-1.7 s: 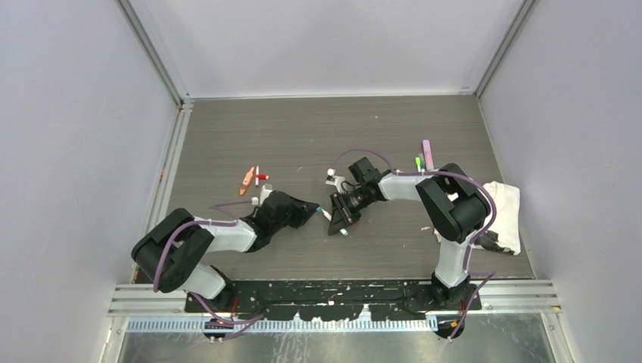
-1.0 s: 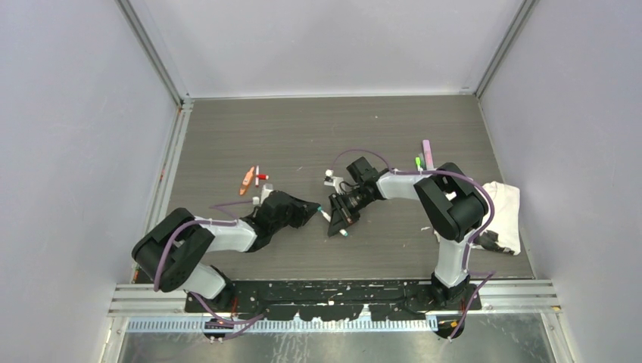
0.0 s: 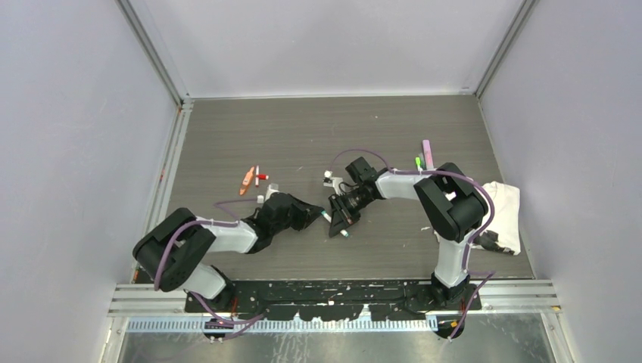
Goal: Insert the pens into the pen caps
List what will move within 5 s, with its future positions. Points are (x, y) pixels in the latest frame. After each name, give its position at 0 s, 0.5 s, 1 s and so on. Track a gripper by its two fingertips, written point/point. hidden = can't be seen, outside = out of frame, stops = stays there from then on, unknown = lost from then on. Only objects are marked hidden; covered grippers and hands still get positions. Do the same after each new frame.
white pen with teal cap: (334, 223) (346, 209) (357, 195) (369, 181) (369, 180) (368, 180) (368, 180) (368, 184) (368, 194) (370, 207) (370, 213)
robot's left gripper: (321, 211)/(322, 209) (322, 205)/(329, 199) (311, 197)/(321, 203) (346, 161)/(355, 178) (360, 156)/(367, 167) (363, 157)/(368, 163) (365, 155)/(367, 158) (366, 160)/(367, 162) (367, 173)/(369, 174) (368, 189)/(369, 190) (362, 204)/(363, 205)
robot's right gripper: (330, 235)/(332, 234) (332, 225)/(333, 223) (349, 206)/(349, 202) (359, 194)/(359, 191) (357, 193)/(357, 190) (357, 193)/(357, 189) (357, 193)/(357, 189) (357, 195)/(357, 192) (358, 205)/(358, 202) (360, 218)/(359, 216) (362, 224)/(362, 221)

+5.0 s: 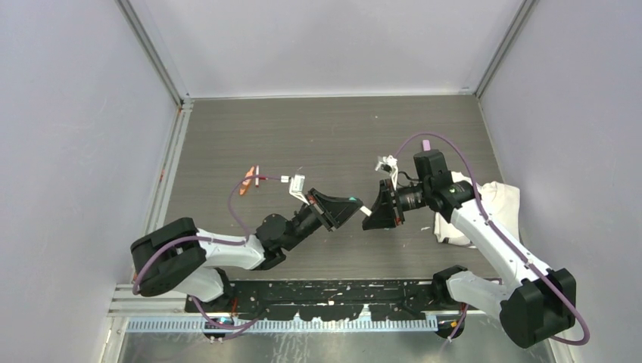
white pen with teal cap: (370, 214) (365, 212) (361, 201) (360, 194) (359, 190) (359, 190) (359, 190) (360, 191) (363, 197) (368, 202) (372, 206)
robot's left gripper: (362, 204)/(363, 205) (360, 198)/(362, 199) (353, 212)/(359, 220) (330, 198)/(345, 214) (339, 172)/(356, 181) (347, 166)/(357, 169) (353, 164)/(358, 166) (357, 165)/(358, 166) (365, 175)/(366, 176) (369, 182)/(370, 183) (370, 190)/(371, 191)
robot's right gripper: (362, 224)/(362, 221) (357, 222)/(357, 219) (353, 212)/(353, 209) (350, 203)/(350, 200) (350, 202)/(350, 199) (351, 202)/(350, 199) (350, 201)/(350, 198) (350, 200)/(350, 197) (353, 208)/(353, 205) (358, 212)/(358, 209) (362, 216)/(362, 214)

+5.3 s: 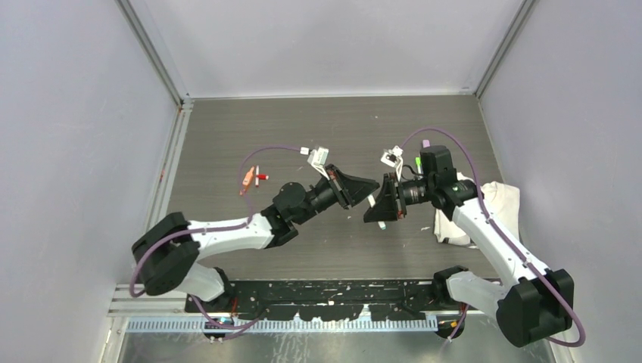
white pen with teal cap: (374, 209) (377, 211) (377, 209) (371, 199) (369, 189) (373, 176) (377, 168) (378, 168) (378, 167) (374, 167) (370, 167)
robot's left gripper: (379, 188)/(380, 188) (373, 205)/(375, 206) (360, 200)/(364, 201) (356, 199)/(365, 201) (345, 200)/(357, 204) (356, 208)/(369, 222) (383, 187)/(394, 198) (390, 182)/(396, 188) (392, 180)/(393, 181) (386, 185)/(387, 186) (376, 178)/(377, 179)
robot's right gripper: (363, 216)/(363, 214) (364, 217)/(363, 215) (355, 214)/(355, 212) (351, 206)/(351, 204) (349, 193)/(349, 191) (355, 174)/(355, 171) (359, 164)/(360, 162) (360, 163)/(360, 161) (360, 164)/(361, 161) (360, 167)/(361, 164) (360, 172)/(361, 166)

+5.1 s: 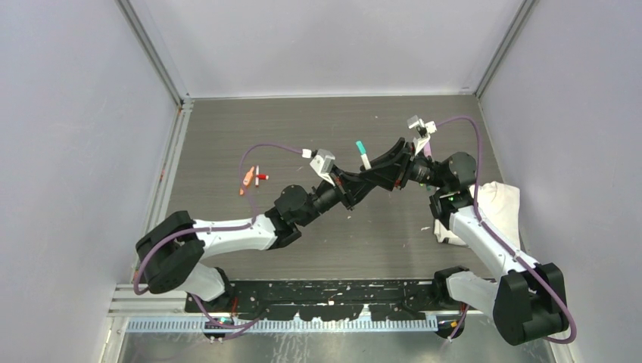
robot's left gripper: (376, 177)/(377, 179) (371, 182)/(372, 183) (370, 187)/(371, 189) (369, 189)/(370, 190) (369, 188)/(370, 190) (369, 185)/(371, 187) (368, 179)/(374, 185) (372, 181)/(374, 183) (373, 182)/(375, 184) (376, 182)/(378, 184) (366, 185)/(373, 191)

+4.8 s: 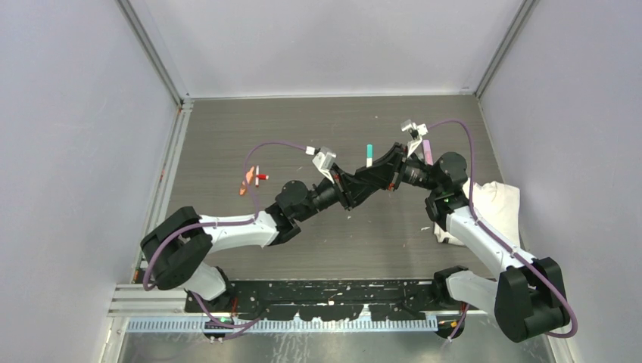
white pen with teal cap: (368, 169) (368, 173) (368, 177) (368, 180) (368, 180) (368, 180) (368, 180) (367, 187) (369, 199) (372, 205) (381, 211)
robot's left gripper: (375, 181)/(378, 184) (341, 193)/(352, 208) (331, 159)/(346, 171) (356, 151)/(366, 155) (366, 151)/(371, 153) (370, 154)/(374, 156) (372, 154)/(373, 154) (372, 163)/(373, 164) (372, 175)/(374, 176) (375, 181)/(377, 182) (368, 199)/(369, 200)
robot's right gripper: (355, 173)/(356, 171) (355, 179)/(355, 176) (355, 181)/(355, 178) (355, 186)/(355, 183) (354, 188)/(354, 186) (354, 188)/(354, 186) (354, 188)/(354, 185) (355, 194)/(355, 191) (359, 205)/(358, 203) (362, 210)/(362, 208) (362, 213)/(362, 210)

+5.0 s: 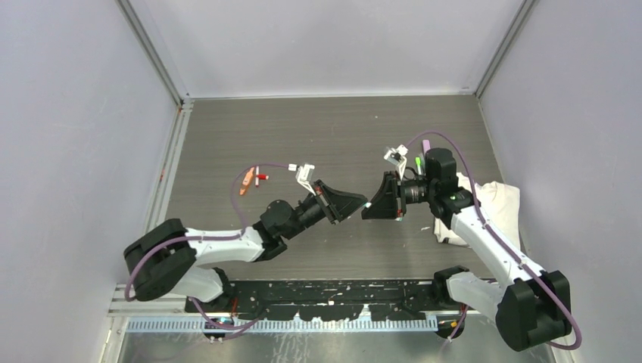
white pen with teal cap: (381, 212) (381, 201) (375, 200) (373, 190) (372, 183) (372, 182) (372, 181) (370, 179) (368, 177) stops
robot's left gripper: (366, 200)/(367, 201) (377, 183)/(378, 183) (377, 182)/(382, 184) (353, 197)/(362, 208) (356, 216)/(368, 230) (370, 197)/(381, 209) (377, 196)/(378, 198) (377, 196)/(379, 198) (375, 192)/(376, 194) (373, 189)/(374, 190) (376, 187)/(378, 189)
robot's right gripper: (362, 212)/(362, 210) (364, 202)/(364, 200) (361, 203)/(361, 200) (360, 187)/(360, 184) (358, 181)/(359, 179) (358, 181)/(358, 178) (358, 180)/(358, 178) (358, 180)/(358, 178) (357, 182)/(358, 177) (354, 186)/(356, 177) (352, 183)/(354, 174)

